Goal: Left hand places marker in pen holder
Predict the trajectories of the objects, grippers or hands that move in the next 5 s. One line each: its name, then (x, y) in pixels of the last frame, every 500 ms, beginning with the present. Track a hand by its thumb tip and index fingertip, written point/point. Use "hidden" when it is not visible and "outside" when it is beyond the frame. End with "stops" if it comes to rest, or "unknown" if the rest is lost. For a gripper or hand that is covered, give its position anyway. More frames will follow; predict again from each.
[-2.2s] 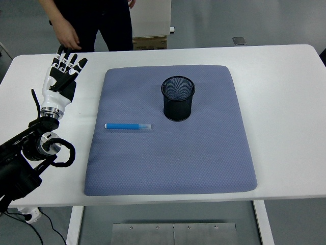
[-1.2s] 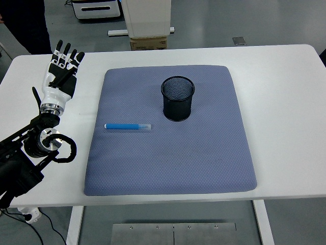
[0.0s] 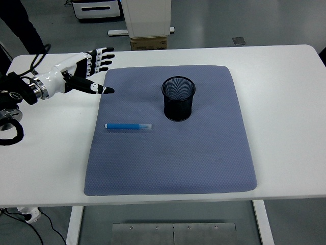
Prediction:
black and white robot hand: (114, 91)/(114, 49) (110, 130)/(128, 88) (123, 137)/(145, 96) (130, 140)/(152, 101) (133, 138)/(151, 112) (133, 135)/(149, 116) (134, 131)/(146, 121) (135, 129)/(145, 124) (135, 129)/(145, 124) (137, 132)/(147, 127) (138, 132)/(147, 128)

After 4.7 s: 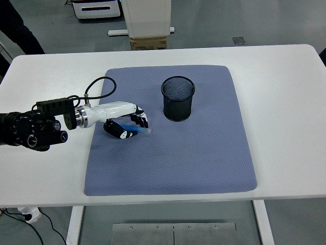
blue marker: (128, 128) (129, 126) (129, 126) (130, 126) (129, 124) (129, 118) (132, 106) (142, 85) (151, 74) (169, 71) (183, 71)
black and white robot hand: (138, 133)/(148, 128) (139, 131)/(147, 129) (138, 134)/(149, 128) (138, 134)/(148, 130) (138, 132)/(146, 130) (138, 125)/(145, 123) (142, 112)/(149, 109) (152, 92)/(158, 88) (160, 81)/(166, 78) (179, 77)/(185, 73) (194, 75)/(200, 70)

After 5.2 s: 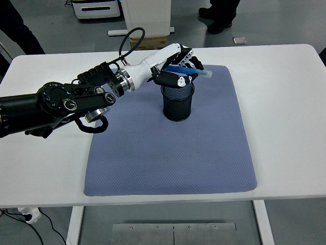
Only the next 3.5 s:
blue marker: (187, 71) (188, 70) (190, 70) (184, 84) (180, 95) (177, 98) stops
black and white robot hand: (198, 75)/(203, 69) (198, 70)/(201, 64) (199, 68)/(201, 63) (199, 70)/(199, 55) (191, 63)/(183, 35) (174, 47)/(154, 10) (145, 49)/(120, 18) (116, 56)/(90, 37)

